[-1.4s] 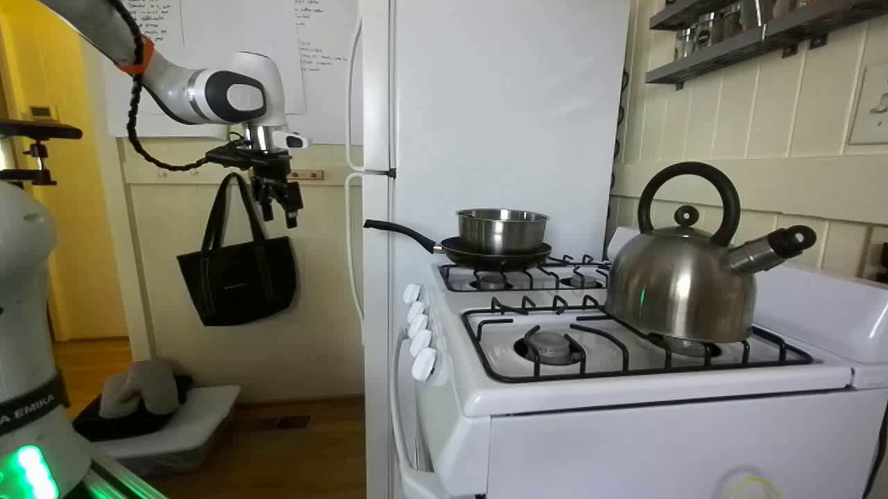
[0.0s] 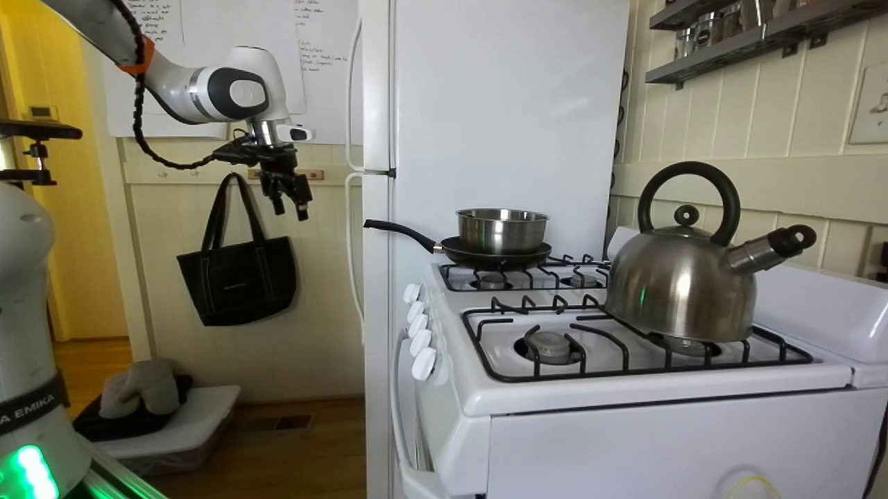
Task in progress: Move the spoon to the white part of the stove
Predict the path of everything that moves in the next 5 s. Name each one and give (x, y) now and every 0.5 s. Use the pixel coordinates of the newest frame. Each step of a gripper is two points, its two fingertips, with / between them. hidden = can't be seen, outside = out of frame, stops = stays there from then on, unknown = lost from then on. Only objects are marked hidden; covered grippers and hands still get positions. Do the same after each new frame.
gripper: (304, 220)/(282, 215) (343, 183)/(327, 179) (343, 183)/(328, 178) (373, 169)/(354, 170) (420, 148)/(397, 162) (449, 141)/(427, 158) (454, 154)/(433, 171) (456, 179)/(445, 191) (466, 185)/(459, 194) (480, 185)/(463, 194) (479, 203)/(455, 206)

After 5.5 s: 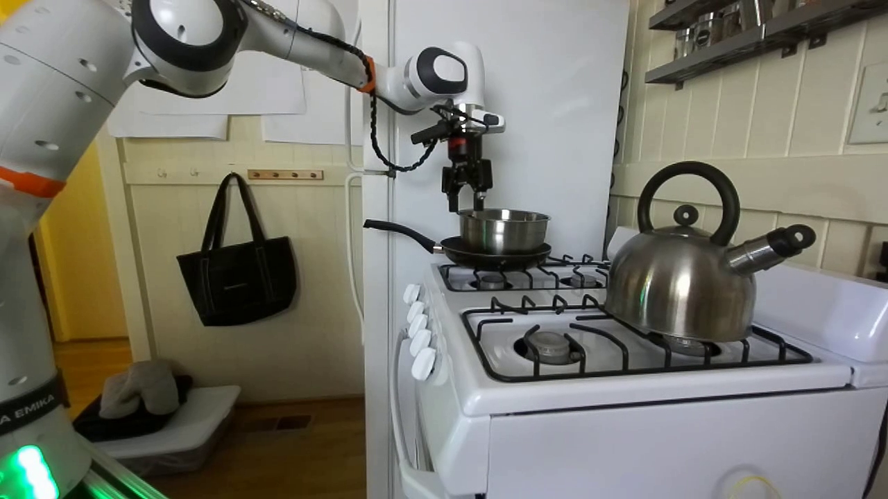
gripper: (479, 211)/(455, 213) (479, 200)/(458, 201) (490, 197)/(471, 198) (492, 208)/(473, 207) (492, 217)/(473, 214) (497, 222)/(480, 218) (496, 212)/(480, 210) (490, 214)/(474, 214) (483, 217)/(467, 217) (482, 214)/(460, 211) (483, 216)/(460, 211)

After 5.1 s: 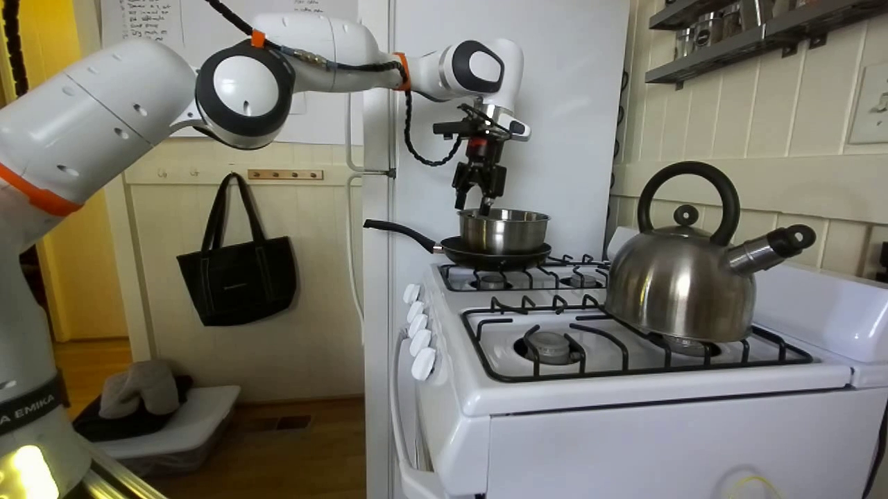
metal spoon: hidden hidden hidden hidden hidden hidden (491, 227) (491, 219) (503, 186) (521, 149) (541, 172)
gripper: (483, 216)/(460, 211) (484, 218)/(463, 213) (485, 221)/(465, 215) (486, 222)/(472, 217) (484, 227)/(472, 224) (478, 228)/(474, 227) (473, 222)/(472, 221) (467, 208)/(467, 208) (473, 169)/(473, 168) (492, 135)/(491, 135) (513, 158)/(512, 159)

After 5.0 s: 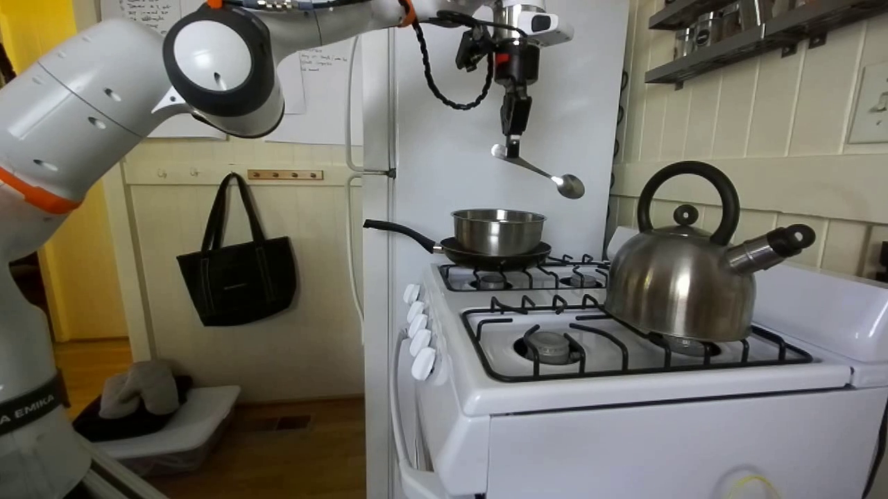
metal spoon: (541, 172) (552, 201) (552, 209) (569, 216) (590, 236) (589, 258) (577, 268) (577, 273) (573, 281) (555, 288) (536, 294)
gripper: (513, 158)/(512, 159) (527, 190)/(526, 190) (528, 203)/(527, 202) (542, 205)/(541, 204) (569, 226)/(568, 226) (566, 254)/(565, 254) (551, 261)/(550, 261) (549, 265)/(549, 265) (544, 279)/(544, 278) (517, 291)/(516, 291) (500, 299)/(500, 298)

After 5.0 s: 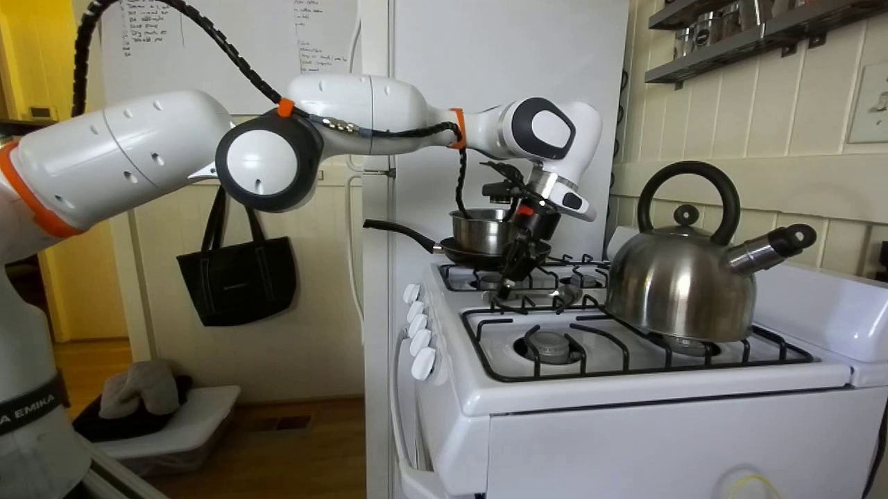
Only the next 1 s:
gripper: (500, 299)/(500, 298) (490, 302)/(483, 297) (502, 278)/(485, 268)

